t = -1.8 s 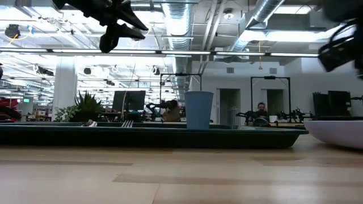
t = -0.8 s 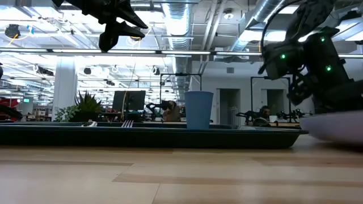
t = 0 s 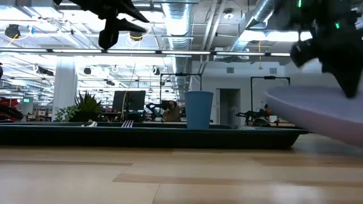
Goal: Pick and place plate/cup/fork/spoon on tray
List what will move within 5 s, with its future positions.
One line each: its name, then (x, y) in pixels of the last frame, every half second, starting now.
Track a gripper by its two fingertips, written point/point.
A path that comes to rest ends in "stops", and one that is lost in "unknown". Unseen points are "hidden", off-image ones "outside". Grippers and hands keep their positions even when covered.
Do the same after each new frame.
lavender plate: (339, 115) (256, 46) (239, 62) (247, 67) (239, 60) (239, 59) (229, 57) (207, 62) (202, 67) (212, 101) (213, 110)
robot's left gripper: (146, 31)/(148, 24) outside (184, 27)/(191, 5) (186, 42)/(192, 26) (183, 31)/(186, 14) (165, 53)/(172, 38) (171, 62)/(180, 45) (164, 67)/(164, 67) (145, 83)/(145, 83) (158, 111)/(158, 111) (156, 119)/(156, 119)
robot's right gripper: (351, 96)/(351, 96) (285, 50)/(285, 50) (272, 60)/(272, 60) (265, 57)/(265, 57) (275, 60)/(275, 60) (268, 57)/(268, 57) (263, 55)/(263, 55) (264, 49)/(268, 54) (286, 27)/(293, 37) (288, 27)/(294, 36) (291, 27)/(296, 36)

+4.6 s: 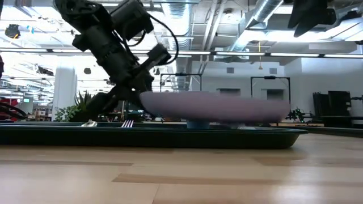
lavender plate: (214, 108) (213, 111) (211, 114) (209, 118) (209, 117) (208, 117) (209, 120) (209, 122) stops
robot's left gripper: (159, 114)/(159, 114) (156, 119)/(156, 118) (153, 121)/(158, 117) (154, 121)/(167, 109) (153, 115)/(168, 100) (148, 113)/(164, 99) (149, 87)/(163, 70) outside outside outside (84, 4)/outside
robot's right gripper: (289, 28)/(295, 37) (290, 27)/(295, 36) (289, 27)/(294, 36) (289, 26)/(295, 36) (289, 26)/(294, 36) (289, 26)/(294, 36) (280, 11)/(282, 24) outside outside outside outside/(292, 12)

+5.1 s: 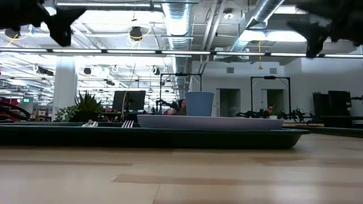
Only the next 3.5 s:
robot's left gripper: (85, 6)/outside (86, 38)/(74, 21) stops
robot's right gripper: (298, 5)/(288, 22) (285, 47)/(280, 59) stops

